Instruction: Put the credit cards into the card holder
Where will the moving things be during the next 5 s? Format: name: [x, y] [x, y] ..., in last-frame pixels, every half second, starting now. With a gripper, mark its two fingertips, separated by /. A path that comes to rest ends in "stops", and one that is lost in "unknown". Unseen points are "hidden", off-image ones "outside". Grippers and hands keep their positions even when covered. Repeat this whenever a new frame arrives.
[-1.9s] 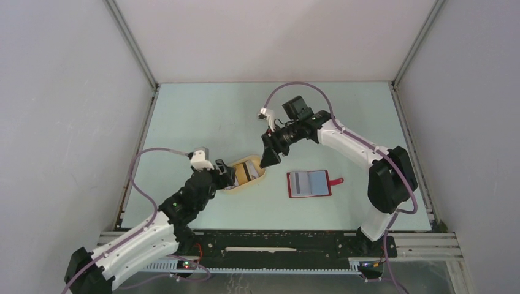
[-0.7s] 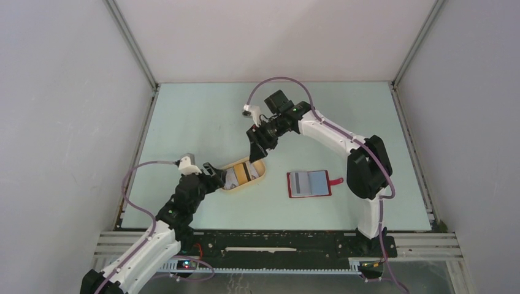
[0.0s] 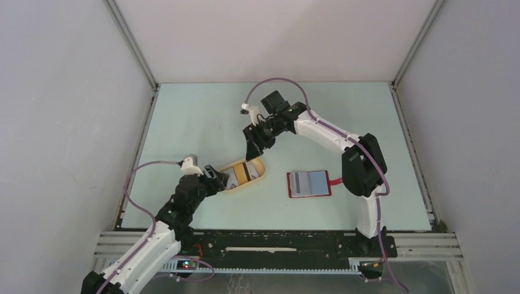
robot's left gripper: [215, 179]/[227, 175] [217, 174]/[231, 170] [218, 172]/[235, 168] [211, 168]/[233, 160] [217, 173]/[239, 166] [221, 173]/[243, 166] [224, 175]/[245, 169] [223, 179]/[243, 172] [221, 182]/[241, 174] [222, 180]/[241, 172] [228, 178]/[243, 171]
robot's right gripper: [247, 160]/[254, 153] [267, 158]/[273, 151] [284, 152]/[289, 146] stops

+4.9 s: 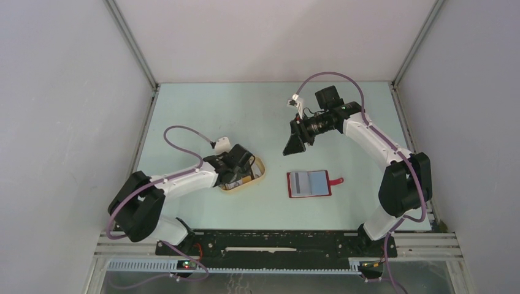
gold card with black stripe: [247, 172] [251, 170] [251, 170] [251, 170] [252, 169] [252, 169] [253, 169] stops
pale patterned card: [251, 170] [243, 175] [243, 175] [243, 175] [243, 175] [242, 175] [242, 175] [243, 175] stops
robot's left gripper: [227, 178]/[243, 172] [232, 175]/[246, 168] [224, 181]/[243, 175] [229, 177]/[245, 171] [232, 177]/[247, 171] [232, 176]/[247, 170] [233, 175]/[244, 170] [235, 173]/[243, 169] [240, 169]/[245, 166] [243, 171]/[248, 168] [242, 173]/[249, 169]

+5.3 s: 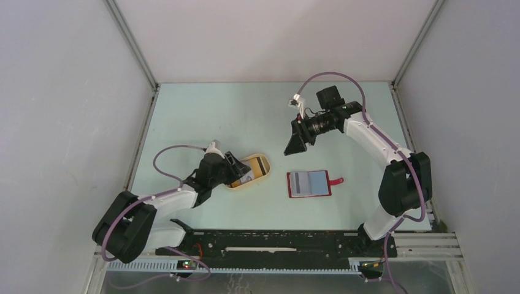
pale patterned card: [245, 172] [245, 173] [246, 173] [246, 172] [246, 172] [247, 171] [248, 171] [249, 170] [252, 169] stops

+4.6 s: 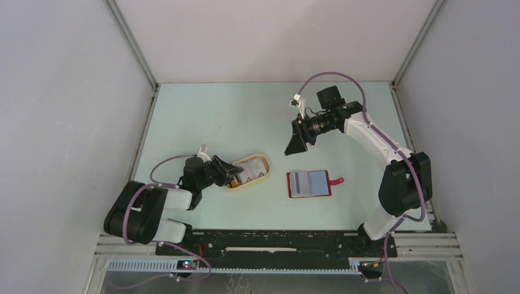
white card with black stripe: [241, 174] [236, 174] [231, 175] [225, 176] [231, 174] [245, 173] [258, 173] [266, 175] [274, 177] [279, 177] [290, 173]
robot's left gripper: [240, 172]/[242, 169] [238, 172]/[239, 171] [235, 174]/[235, 174] [226, 176]/[226, 176] [229, 172]/[229, 172] [250, 175]/[250, 175] [262, 173]/[262, 173] [270, 174]/[270, 174] [278, 177]/[278, 177] [283, 176]/[283, 176] [278, 170]/[281, 175]
robot's right gripper: [285, 153]/[289, 147] [285, 153]/[289, 147] [285, 153]/[289, 147] [285, 153]/[289, 147] [290, 156]/[292, 147] [299, 171]/[298, 156] [299, 173]/[297, 160] [290, 173]/[289, 164] [288, 171]/[287, 163] [283, 172]/[283, 168] [285, 171]/[285, 171]

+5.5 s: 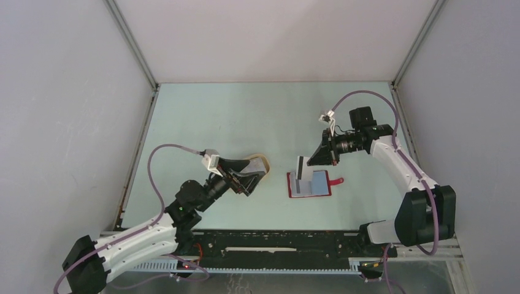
white card with black stripe: [305, 168] [307, 170] [309, 171] [312, 172] [316, 173] [318, 175] [318, 177] [317, 180] [315, 181] stops
robot's left gripper: [250, 161]/[264, 171] [256, 171]/[271, 178] [265, 178]/[277, 184] [280, 179]/[292, 185] [289, 180]/[295, 183] [299, 184]/[301, 184] stops
robot's right gripper: [308, 163]/[308, 163] [310, 165]/[310, 165] [312, 165]/[312, 165] [312, 165]/[312, 165] [319, 163]/[319, 163] [321, 171]/[321, 171] [320, 171]/[320, 171] [319, 174]/[319, 174] [317, 175]/[317, 175] stops

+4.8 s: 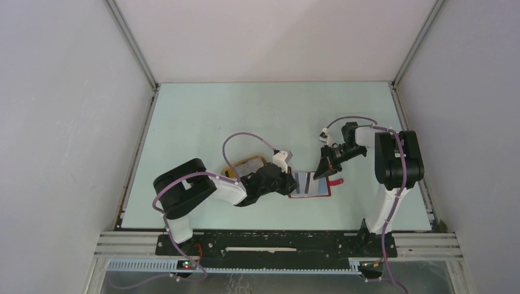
white card with black stripe: [312, 184] [312, 184] [310, 184] [308, 184] [306, 184] [306, 184] [306, 184] [303, 185] [299, 187] stops
red card holder: [310, 184] [310, 184] [308, 184] [307, 184] [305, 184] [305, 184] [305, 185] [302, 187] [298, 188] stops
robot's left gripper: [298, 184]/[298, 184] [298, 184]/[298, 184] [296, 184]/[296, 184] [292, 181]/[296, 183] [293, 181]/[297, 182] [293, 181]/[297, 182] [293, 180]/[296, 182] [293, 180]/[296, 182] [287, 182]/[289, 182] [280, 185]/[281, 185] [281, 184]/[281, 184]
robot's right gripper: [314, 178]/[314, 178] [314, 178]/[314, 178] [311, 178]/[311, 178] [310, 178]/[310, 178] [309, 178]/[309, 178] [309, 179]/[309, 179] [310, 179]/[310, 179] [306, 181]/[306, 181] [301, 181]/[301, 181] stops

